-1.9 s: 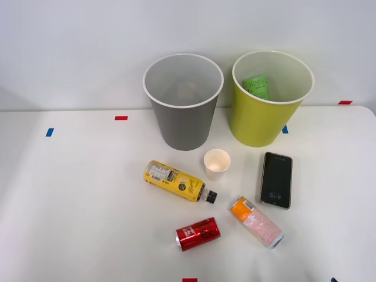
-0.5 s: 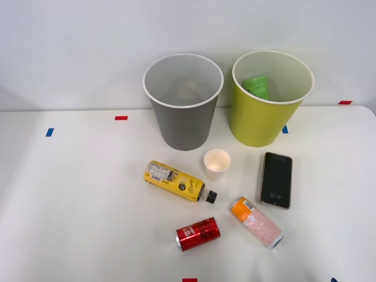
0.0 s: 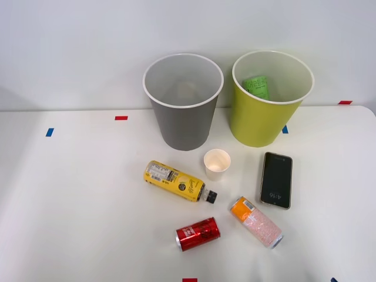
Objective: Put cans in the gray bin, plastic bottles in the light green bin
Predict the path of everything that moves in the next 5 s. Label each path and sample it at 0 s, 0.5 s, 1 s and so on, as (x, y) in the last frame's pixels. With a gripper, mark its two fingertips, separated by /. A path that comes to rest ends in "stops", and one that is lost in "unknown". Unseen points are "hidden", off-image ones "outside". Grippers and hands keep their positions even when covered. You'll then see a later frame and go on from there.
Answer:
robot's right gripper: outside outside outside/(327, 280) (269, 262)/(315, 247) (262, 248)/(300, 223) (269, 247)/(300, 217) (259, 238)/(288, 210) (246, 223)/(272, 192) (249, 220)/(274, 191) (249, 222)/(273, 193) (244, 228)/(267, 199)

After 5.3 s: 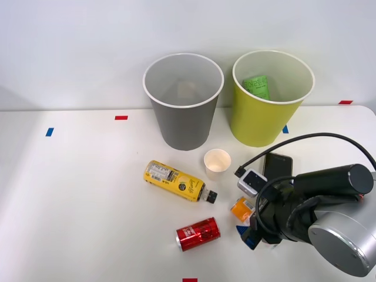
orange and pink can: (257, 223) (257, 223) (257, 223) (257, 223) (256, 223) (255, 225) (256, 218) (257, 197) (251, 168) (220, 113) (193, 66)
robot's right gripper: (240, 226)/(262, 197) (235, 227)/(256, 199) (228, 224)/(249, 197) (230, 223)/(250, 196) (231, 229)/(250, 200) (236, 222)/(245, 208) (241, 212)/(242, 211) (242, 183)/(242, 182) (234, 153)/(235, 153) (210, 91)/(211, 90) (183, 35)/(184, 35)

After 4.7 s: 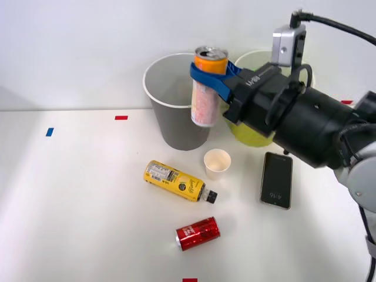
orange and pink can: (208, 87) (180, 48) (170, 36) (171, 36) (173, 39) (174, 105) hidden hidden hidden hidden hidden
robot's right gripper: (197, 61)/(197, 61) (171, 20)/(172, 20) (162, 14)/(162, 14) (163, 14)/(163, 14) (163, 18)/(163, 18) (145, 22)/(175, 12) (158, 33)/(193, 16) (186, 62)/(220, 40) (221, 93)/(257, 75) (254, 126)/(292, 119) (261, 135)/(300, 133)

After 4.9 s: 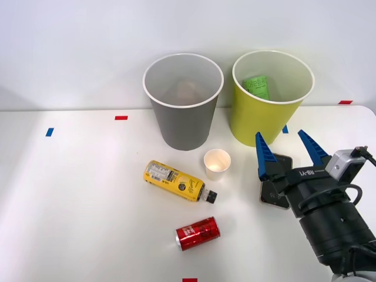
robot's right gripper: (260, 135)/(299, 133) (263, 141)/(305, 137) (273, 161)/(314, 159) (283, 205)/(329, 199) (283, 248)/(333, 240) (273, 266)/(322, 257) (271, 271)/(320, 260) stops

